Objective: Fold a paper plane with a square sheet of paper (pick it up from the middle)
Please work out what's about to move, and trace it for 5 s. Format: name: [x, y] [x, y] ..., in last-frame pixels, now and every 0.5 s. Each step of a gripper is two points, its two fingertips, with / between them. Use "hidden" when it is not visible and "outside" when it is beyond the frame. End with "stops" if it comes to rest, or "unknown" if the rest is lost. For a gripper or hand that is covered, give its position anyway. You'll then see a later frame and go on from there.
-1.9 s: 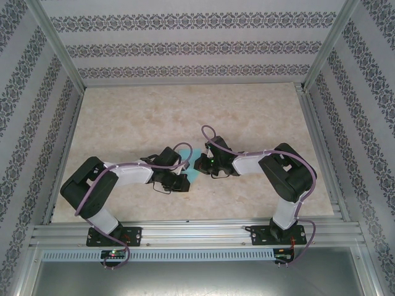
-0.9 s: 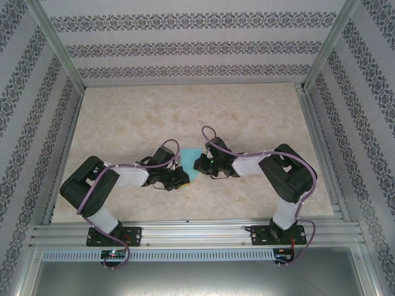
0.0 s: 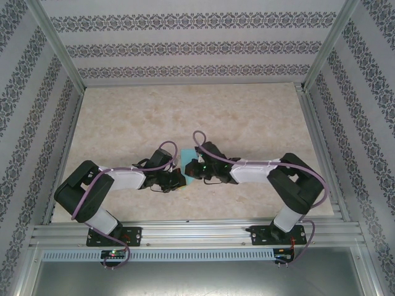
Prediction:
robot's left gripper: [185, 185]/[186, 185] [185, 185]/[185, 185] [185, 185]/[185, 185] [185, 184]/[185, 184] [185, 184]/[185, 184] [185, 184]/[185, 184] [185, 184]/[185, 184] [185, 184]/[185, 184] [178, 191]/[178, 191] [182, 185]/[183, 185] [182, 189]/[183, 189]
robot's right gripper: [186, 171]/[186, 171] [187, 176]/[187, 176] [192, 175]/[192, 175] [203, 166]/[203, 166] [204, 163]/[204, 163] [199, 170]/[199, 170] [202, 161]/[202, 161] [192, 172]/[192, 172] stops

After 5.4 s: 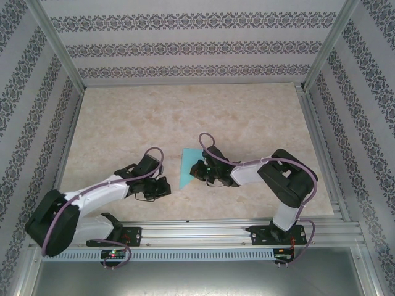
light blue folded paper: [191, 165] [193, 167] [194, 170] [194, 170] [194, 170] [194, 170] [194, 170] [193, 170] [193, 170] [192, 171] [190, 173]
robot's left gripper: [168, 193]/[170, 193] [177, 181]/[180, 180] [183, 183]/[185, 183] [183, 181]/[185, 181] [183, 182]/[184, 182] [183, 183]/[184, 182] [182, 182]/[183, 181] [182, 181]/[183, 181] [179, 180]/[181, 180] [176, 179]/[181, 178] [176, 183]/[185, 183]
robot's right gripper: [192, 173]/[192, 173] [198, 174]/[200, 175] [207, 173]/[213, 176] [199, 172]/[204, 175] [204, 169]/[209, 173] [202, 171]/[207, 175] [201, 171]/[207, 175] [196, 168]/[201, 172] [193, 163]/[197, 165] [196, 162]/[196, 162] [193, 160]/[196, 164]

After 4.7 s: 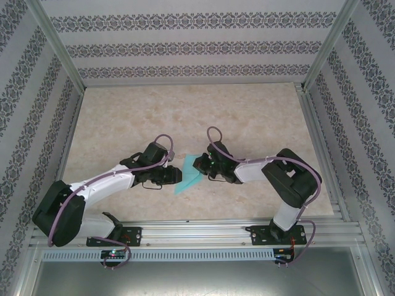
robot's left gripper: [175, 179]/[181, 179] [179, 186]/[188, 189] [176, 184]/[186, 189] [175, 184]/[184, 189] [177, 186]/[182, 189] [178, 187]/[181, 188] [182, 187]/[183, 188] [189, 185]/[190, 186] stops
robot's right gripper: [194, 165]/[194, 165] [194, 158]/[198, 161] [193, 160]/[196, 163] [193, 160]/[196, 163] [193, 160]/[196, 163] [193, 160]/[196, 163] [195, 158]/[201, 163] [208, 162]/[214, 166] [200, 172]/[201, 172] [195, 169]/[195, 169] [194, 168]/[194, 168]

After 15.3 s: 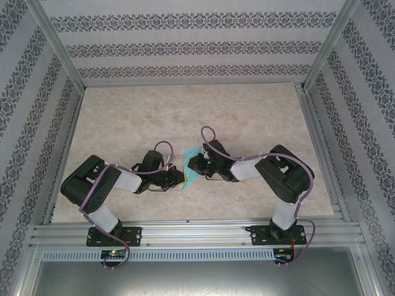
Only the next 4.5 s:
robot's left gripper: [186, 180]/[186, 180] [187, 180]/[187, 180] [186, 180]/[187, 180] [186, 180]/[186, 180] [185, 180]/[185, 180] [185, 180]/[185, 180] [180, 183]/[181, 182] stops

